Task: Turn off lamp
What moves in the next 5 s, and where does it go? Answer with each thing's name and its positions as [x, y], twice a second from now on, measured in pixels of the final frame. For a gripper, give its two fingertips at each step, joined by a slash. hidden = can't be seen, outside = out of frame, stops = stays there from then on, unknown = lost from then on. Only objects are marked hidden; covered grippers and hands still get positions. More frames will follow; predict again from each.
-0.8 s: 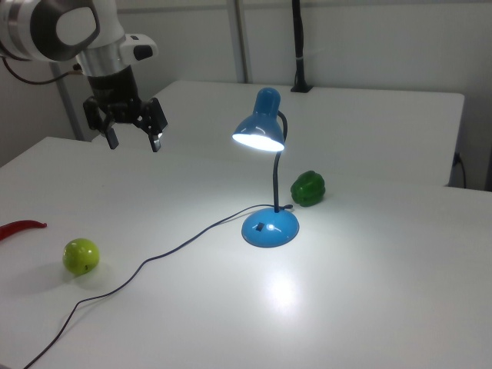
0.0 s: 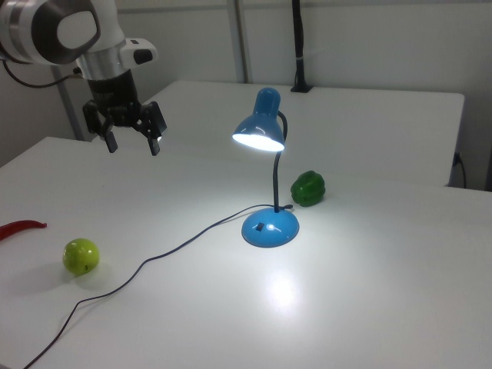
gripper: [155, 153]/[117, 151] [143, 157]/[130, 156] [135, 157]/[135, 157] [153, 173]/[152, 173] [185, 207]/[185, 207] [220, 223]/[220, 223] [244, 223]/[244, 223] [254, 226]/[254, 226] [259, 226]/[259, 226] stops

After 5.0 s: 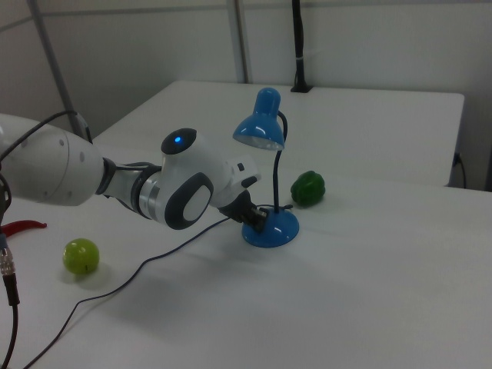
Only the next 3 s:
gripper: [260, 229]/[260, 229] [257, 236]/[257, 236] [227, 243]/[220, 241] [203, 224]/[169, 215] [165, 169]/[136, 154] [134, 149]/[103, 137] unknown

